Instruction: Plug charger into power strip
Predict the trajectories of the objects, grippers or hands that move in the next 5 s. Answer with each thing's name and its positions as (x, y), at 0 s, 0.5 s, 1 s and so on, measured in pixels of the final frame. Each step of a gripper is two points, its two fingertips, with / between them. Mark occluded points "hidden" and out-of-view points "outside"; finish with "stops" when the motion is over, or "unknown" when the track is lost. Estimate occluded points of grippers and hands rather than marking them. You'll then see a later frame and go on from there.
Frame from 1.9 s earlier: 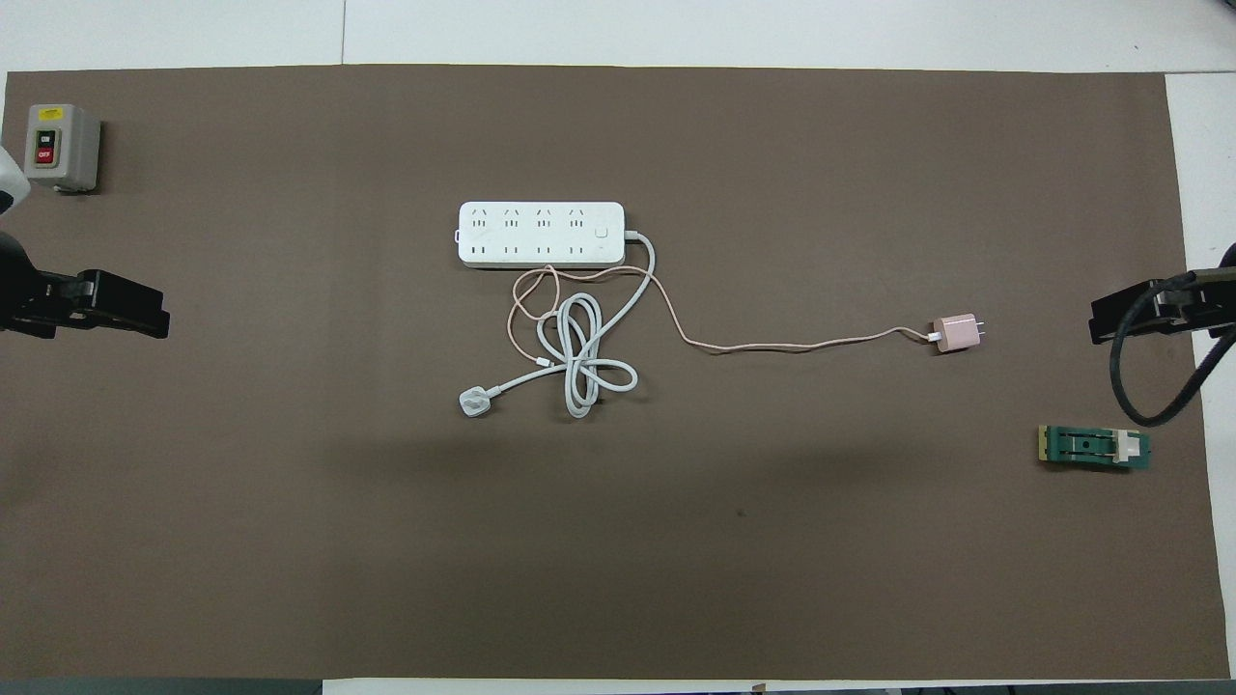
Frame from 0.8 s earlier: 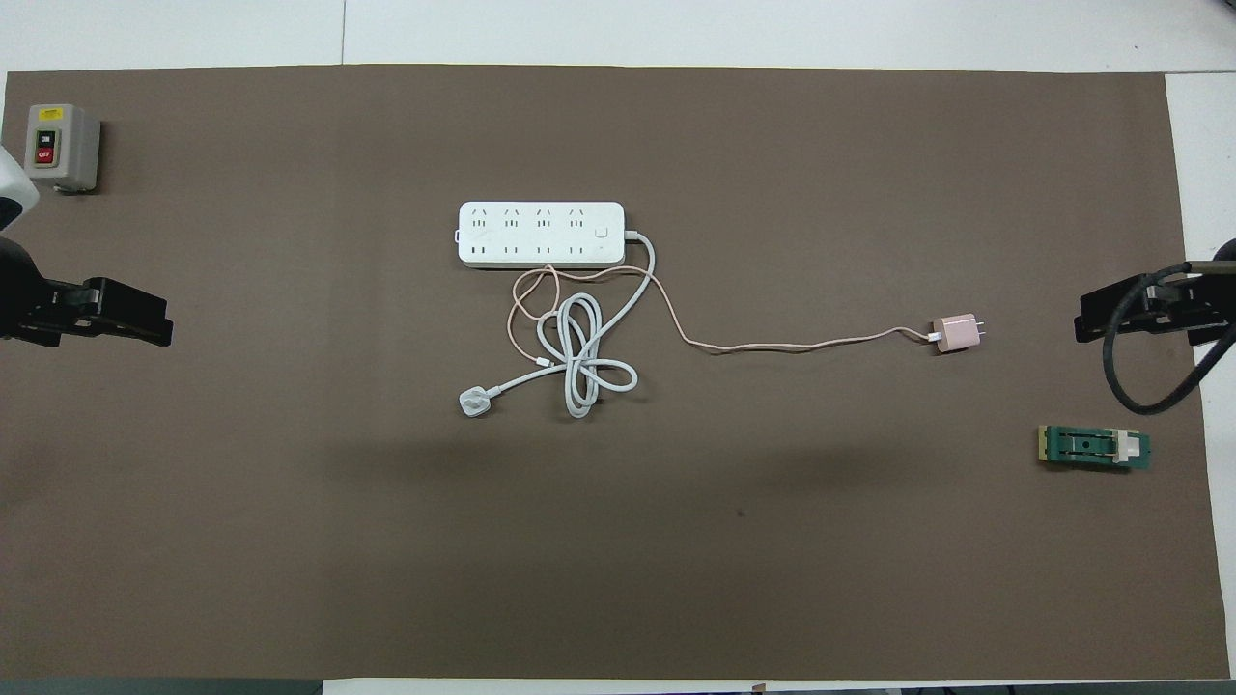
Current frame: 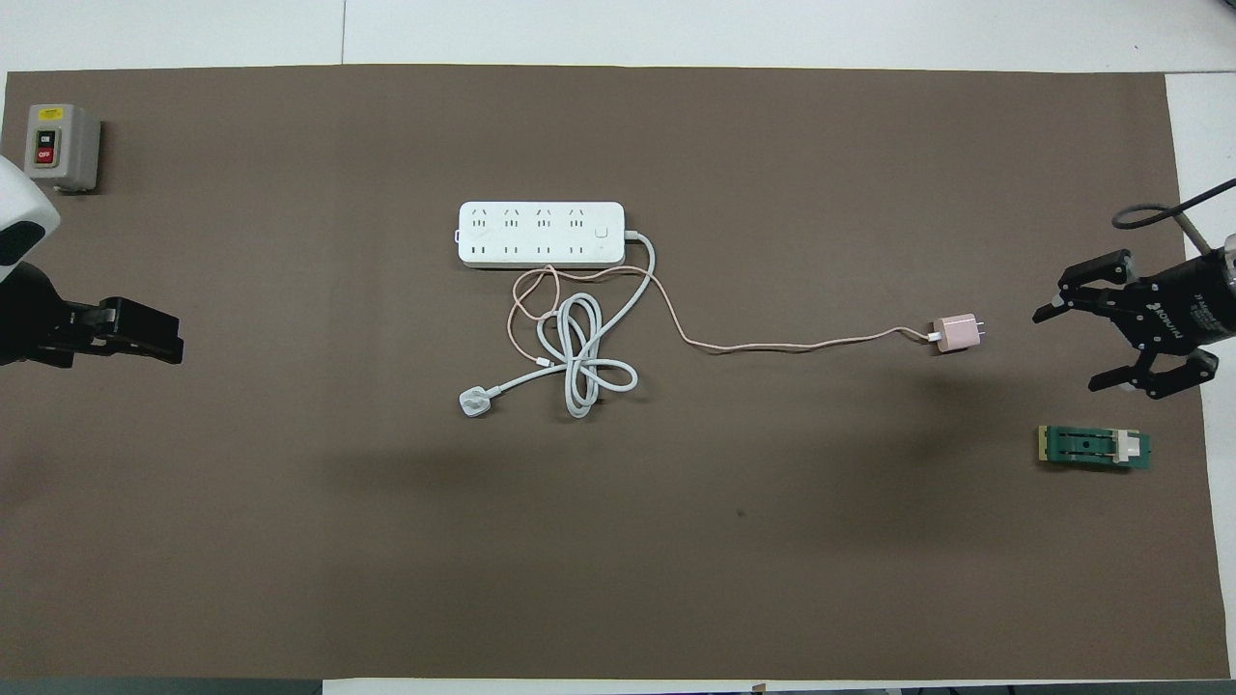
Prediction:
pink charger with cable: (956, 332) (956, 332) (956, 332) (957, 334) (947, 328) (922, 292) (774, 252) (566, 257) (493, 273) (481, 281) (479, 281)
robot's left gripper: (171, 351)/(67, 356) (174, 353)/(71, 358) (176, 353)/(72, 357) (177, 353)/(73, 358) (169, 353)/(65, 359) (169, 350)/(64, 355) (199, 337)/(118, 356) (225, 257)/(203, 300) (302, 234)/(301, 259) (364, 238)/(373, 252) (422, 262)/(434, 268)
robot's right gripper: (1087, 380)/(1035, 318) (1016, 385)/(986, 319) (985, 375)/(962, 311) (966, 374)/(945, 314) (952, 353)/(941, 320) (899, 291)/(885, 253) (712, 259)/(702, 214) (543, 287)/(536, 240) (493, 300)/(488, 253) (483, 307)/(479, 262) (483, 305)/(481, 261)

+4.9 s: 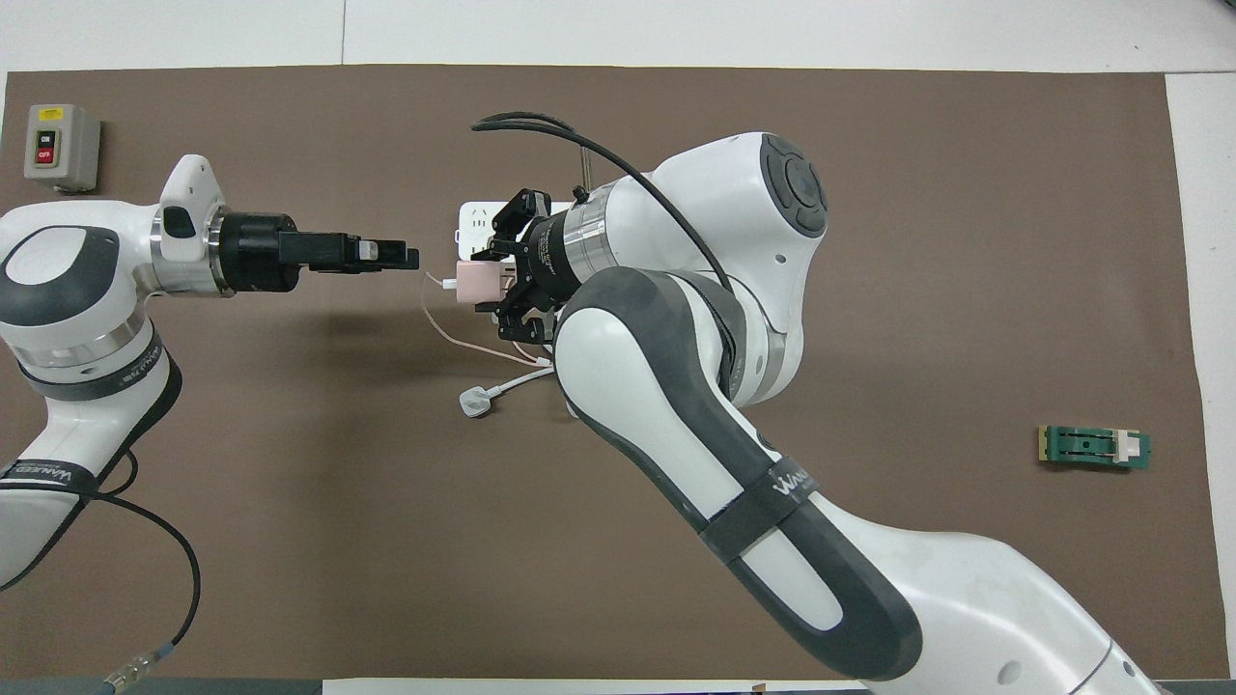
pink charger with cable: (479, 282) (481, 278) (482, 277) (483, 276) (483, 275) (483, 273) (482, 271) (410, 262) (348, 257) (371, 252) (414, 223)
robot's left gripper: (413, 256)/(424, 262) (448, 279)/(466, 286) (465, 283)/(484, 301) (462, 270)/(483, 292) (474, 269)/(489, 288) (485, 273)/(490, 280) (480, 268)/(485, 275) (404, 254)/(407, 259) (341, 264)/(339, 265) (384, 265)/(374, 260) (412, 238)/(401, 220)
robot's right gripper: (483, 306)/(480, 261) (483, 302)/(481, 257) (485, 301)/(483, 256) (485, 300)/(483, 256) (485, 300)/(483, 255) (485, 299)/(484, 254) (490, 305)/(489, 237) (544, 274)/(548, 188) (709, 237)/(707, 147) (883, 257)/(840, 177) (1032, 254)/(948, 219)

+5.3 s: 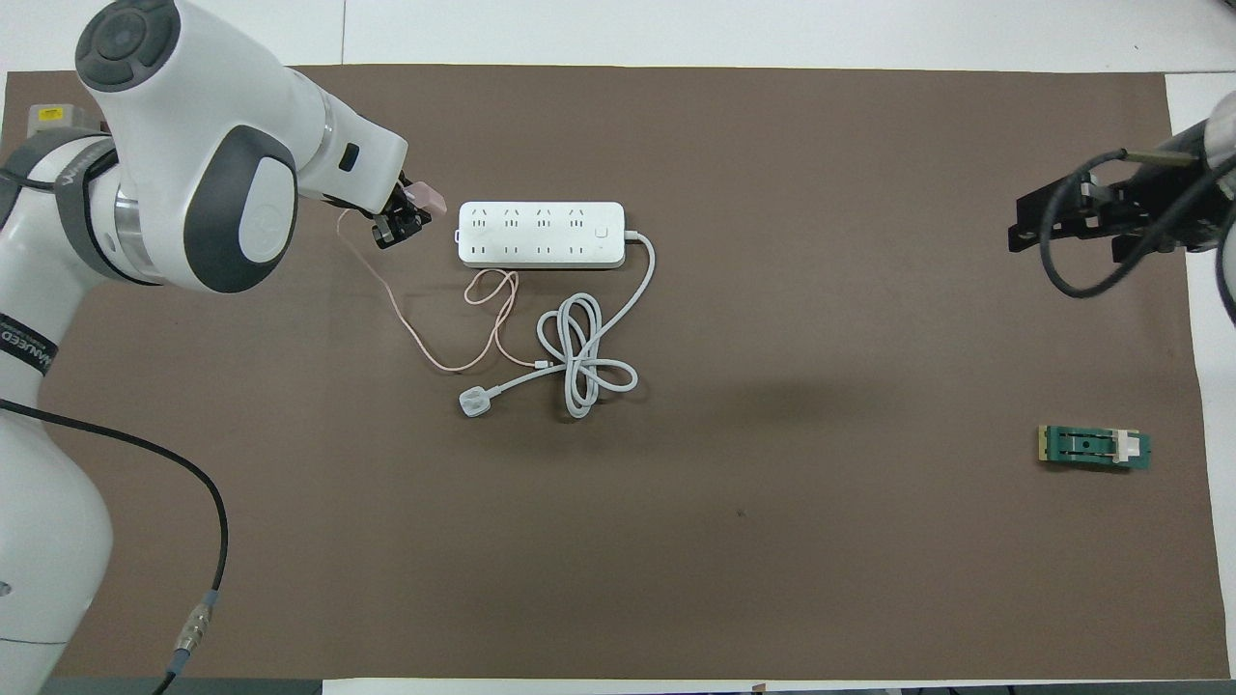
pink charger with cable: (425, 201) (440, 211) (458, 229) (461, 234) (465, 237) hidden hidden hidden hidden hidden hidden
robot's left gripper: (419, 218)/(411, 196) (446, 232)/(442, 209) (449, 240)/(448, 217) (452, 242)/(450, 220) (456, 250)/(454, 228) (459, 247)/(456, 225) (465, 244)/(462, 222) (459, 242)/(457, 220) (462, 243)/(459, 221) stops
robot's right gripper: (1109, 248)/(1012, 237) (1171, 304)/(1065, 308) (1169, 297)/(1061, 303) (1150, 297)/(1043, 302) (1150, 297)/(1043, 301) (1165, 297)/(1058, 300) stops

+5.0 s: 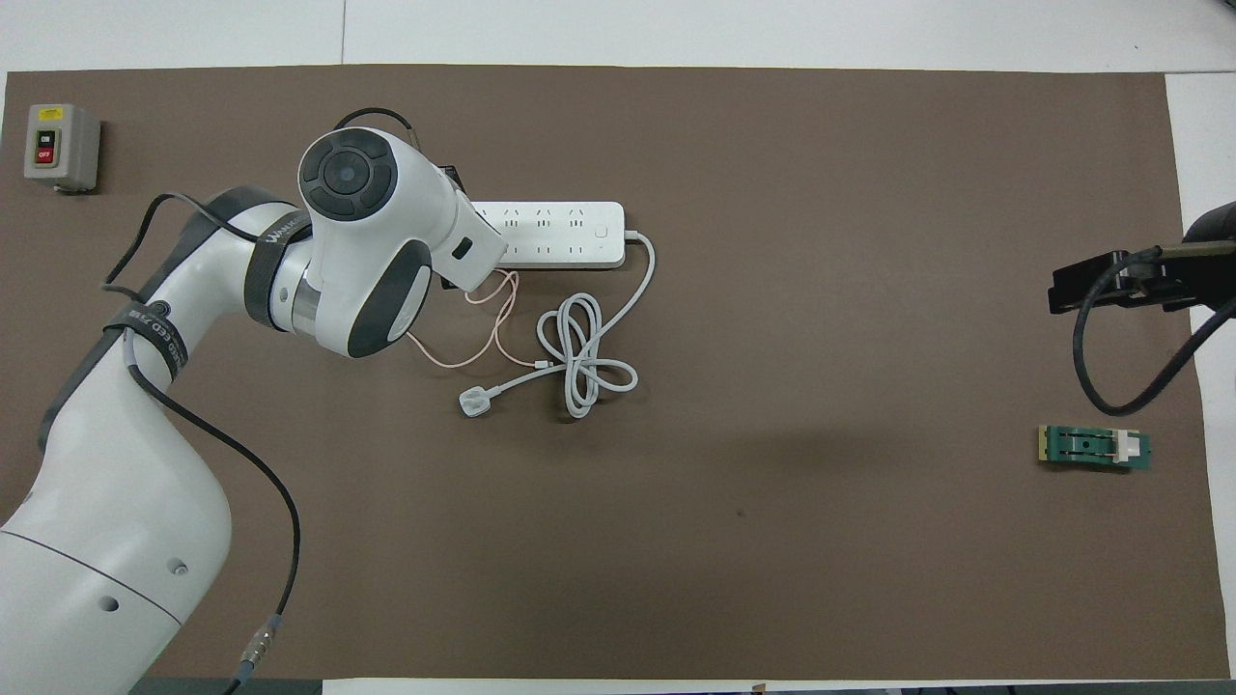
robot's left gripper: (469, 246)/(466, 224) (467, 249)/(464, 227) (467, 250)/(465, 229) (470, 256)/(468, 235) (470, 256)/(467, 234) (470, 254)/(468, 233) (470, 254)/(470, 233) (471, 255)/(470, 234) (471, 255)/(470, 234) (477, 261)/(461, 191) (398, 295)/(353, 222)

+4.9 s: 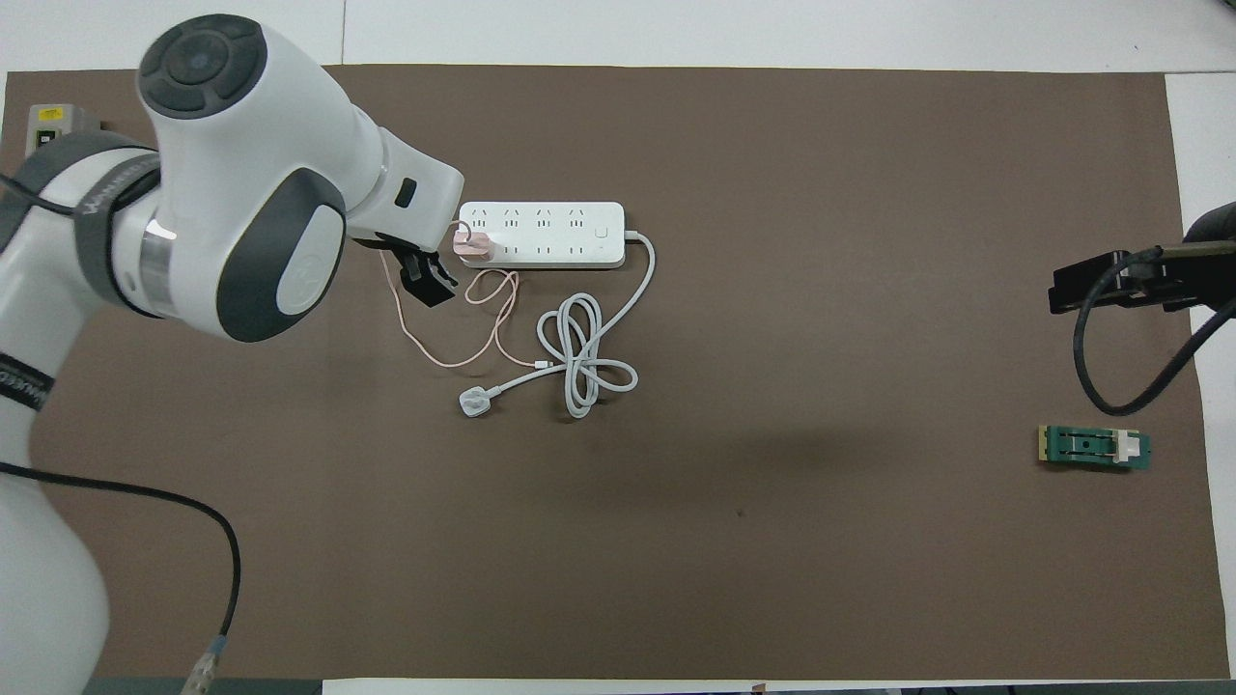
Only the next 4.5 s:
robot's left gripper: (422, 289)/(383, 217) (238, 338)/(160, 272) (163, 345)/(58, 319) (166, 368)/(56, 352) (154, 346)/(40, 337) (151, 341)/(40, 335) (139, 338)/(29, 335) (147, 334)/(39, 332) (161, 328)/(55, 326) (166, 329)/(61, 327)

